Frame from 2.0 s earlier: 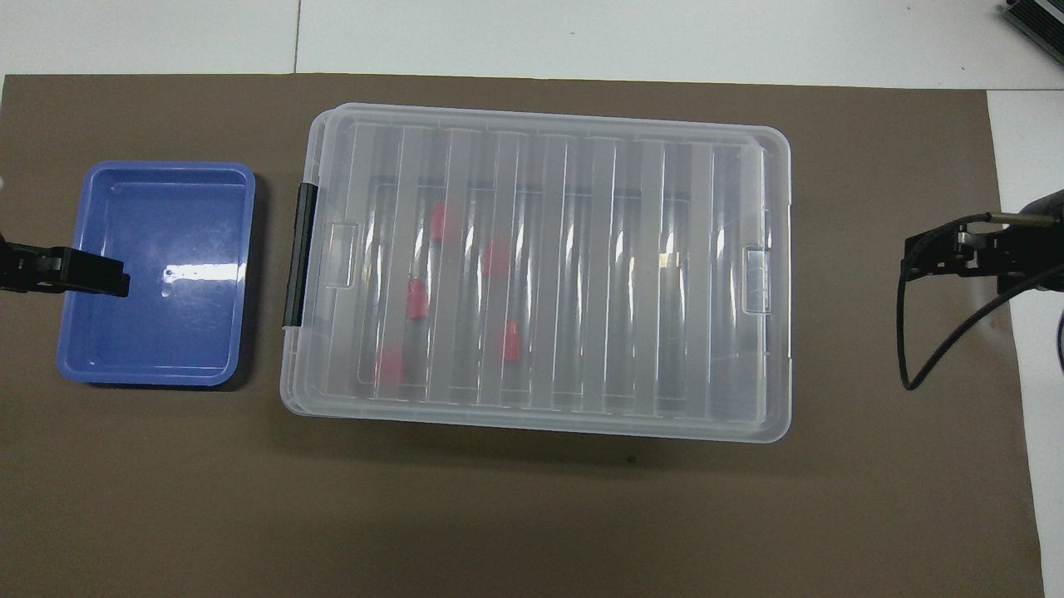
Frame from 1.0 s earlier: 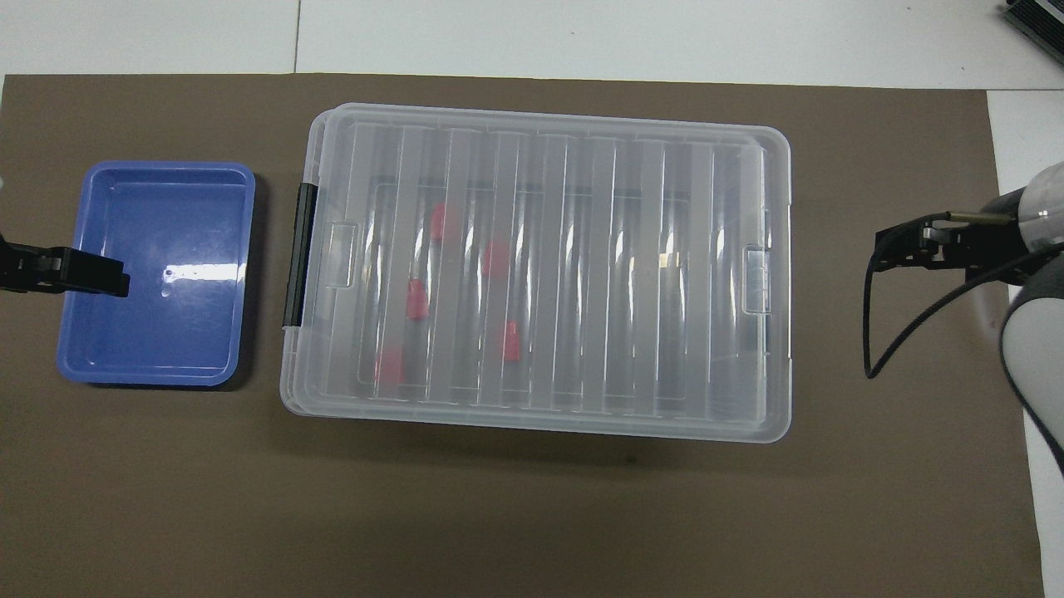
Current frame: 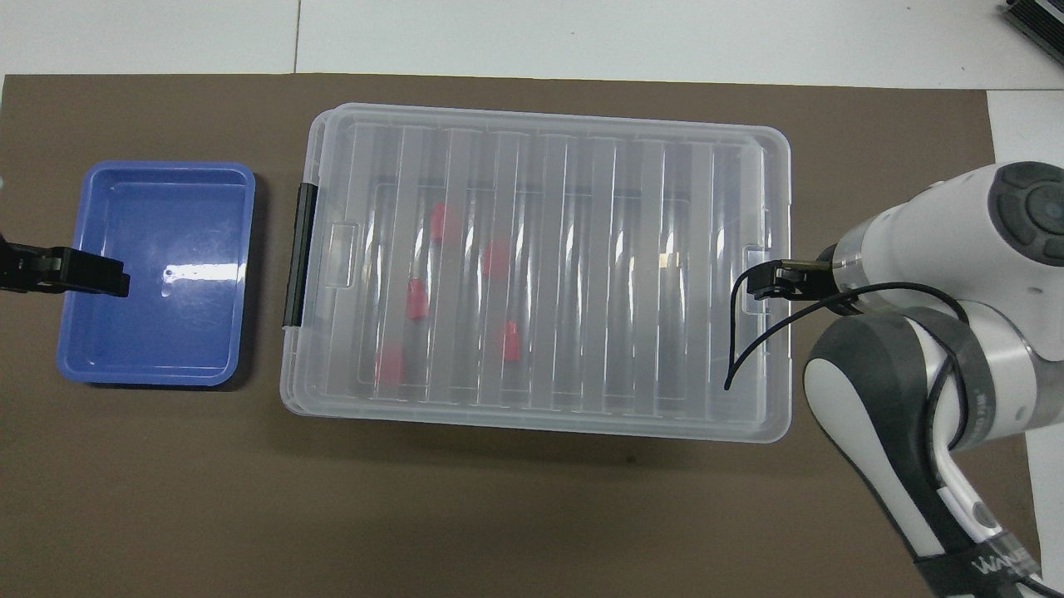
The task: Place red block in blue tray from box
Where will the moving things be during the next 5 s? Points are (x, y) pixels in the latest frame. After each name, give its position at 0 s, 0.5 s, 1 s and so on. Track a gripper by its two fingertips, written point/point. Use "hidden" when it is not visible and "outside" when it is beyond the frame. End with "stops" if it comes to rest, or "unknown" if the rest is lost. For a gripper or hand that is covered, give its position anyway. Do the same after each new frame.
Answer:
clear plastic box lid: (542, 271) (542, 271) (599, 272) (646, 274) (698, 279) (730, 280) stops
red block: (417, 299) (417, 299) (417, 299) (417, 299) (417, 299) (417, 299) (417, 299) (417, 299) (417, 299) (416, 297) (395, 280)
robot's left gripper: (117, 283)/(21, 281) (117, 283)/(21, 281) (117, 283)/(21, 281) (119, 282)/(23, 282) (255, 250)/(168, 283) (409, 261)/(339, 285) (432, 269)/(370, 291) (441, 279)/(385, 295) (440, 292)/(384, 303) (421, 293)/(400, 297) (387, 261)/(363, 271)
robot's right gripper: (835, 300)/(763, 290) (839, 318)/(767, 311) (893, 310)/(822, 312) (937, 305)/(866, 310) (994, 309)/(921, 316) (1031, 313)/(958, 321) (1049, 297)/(972, 306) (1028, 277)/(939, 273) (1024, 267)/(931, 248) (1024, 283)/(930, 264) (1019, 288)/(926, 270)

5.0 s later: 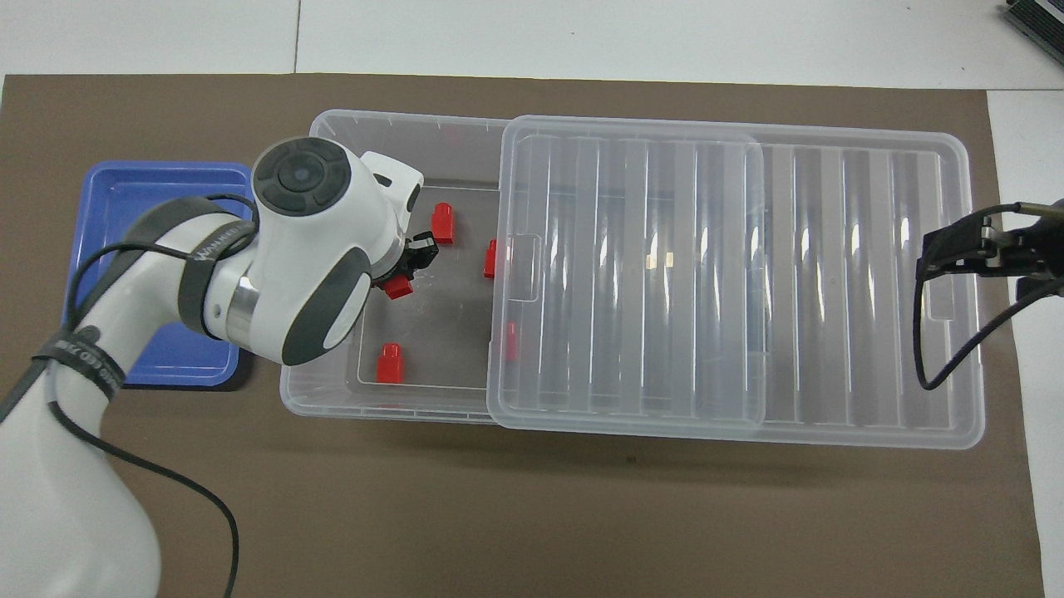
clear plastic box lid: (735, 281) (735, 281) (735, 281) (735, 281) (735, 281) (731, 281) (699, 279) (632, 277) (584, 275) (541, 272) (539, 272)
red block: (394, 279) (271, 271) (126, 267) (96, 273) (141, 277) (159, 282) stops
robot's left gripper: (382, 259)/(358, 269) (267, 260)/(237, 266) (117, 259)/(88, 258) (113, 278)/(88, 274) (162, 272)/(140, 269) (171, 286)/(150, 282) (176, 285)/(155, 283) (178, 285)/(136, 281) (130, 276)/(56, 269) (128, 320)/(39, 307) (132, 327)/(41, 310)
robot's right gripper: (1019, 288)/(926, 270) (1017, 290)/(924, 273) (993, 284)/(924, 275) (986, 291)/(985, 290) (996, 284)/(995, 284) (981, 282)/(980, 282) (938, 275)/(937, 275) (864, 287)/(864, 287) (803, 292)/(803, 292) (791, 294)/(791, 294) (794, 291)/(793, 291)

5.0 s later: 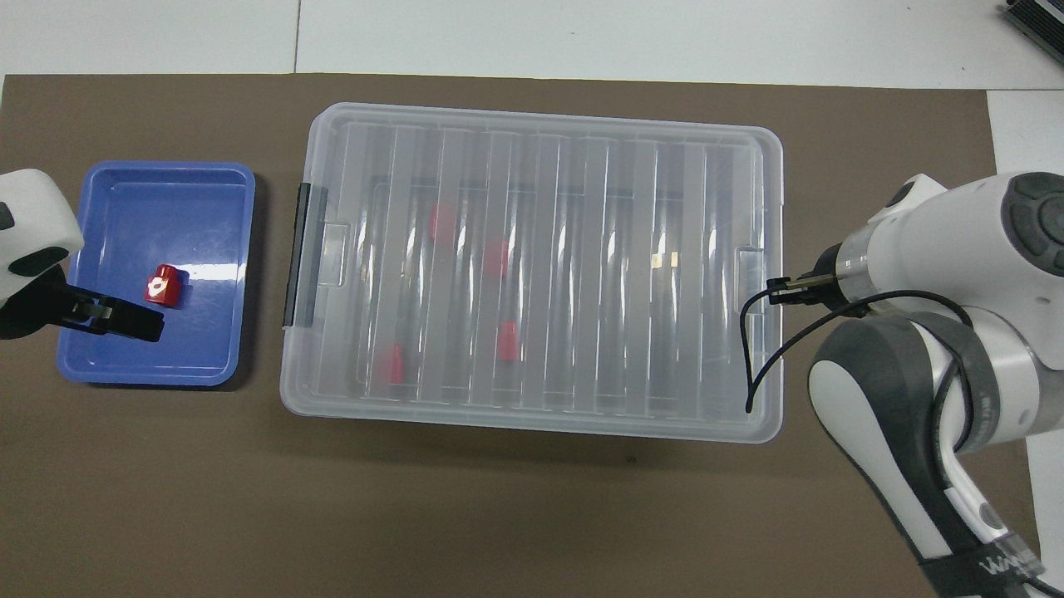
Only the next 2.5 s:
robot's left gripper: (128, 328)/(36, 311) (113, 305)/(18, 288) (125, 314)/(33, 296) (123, 316)/(30, 299) (120, 314)/(27, 297) (133, 304)/(43, 287)
robot's right gripper: (795, 290)/(794, 290) (859, 295)/(835, 293) (998, 281)/(912, 265) (1054, 273)/(963, 252) (1040, 279)/(948, 260) (1027, 290)/(935, 273)

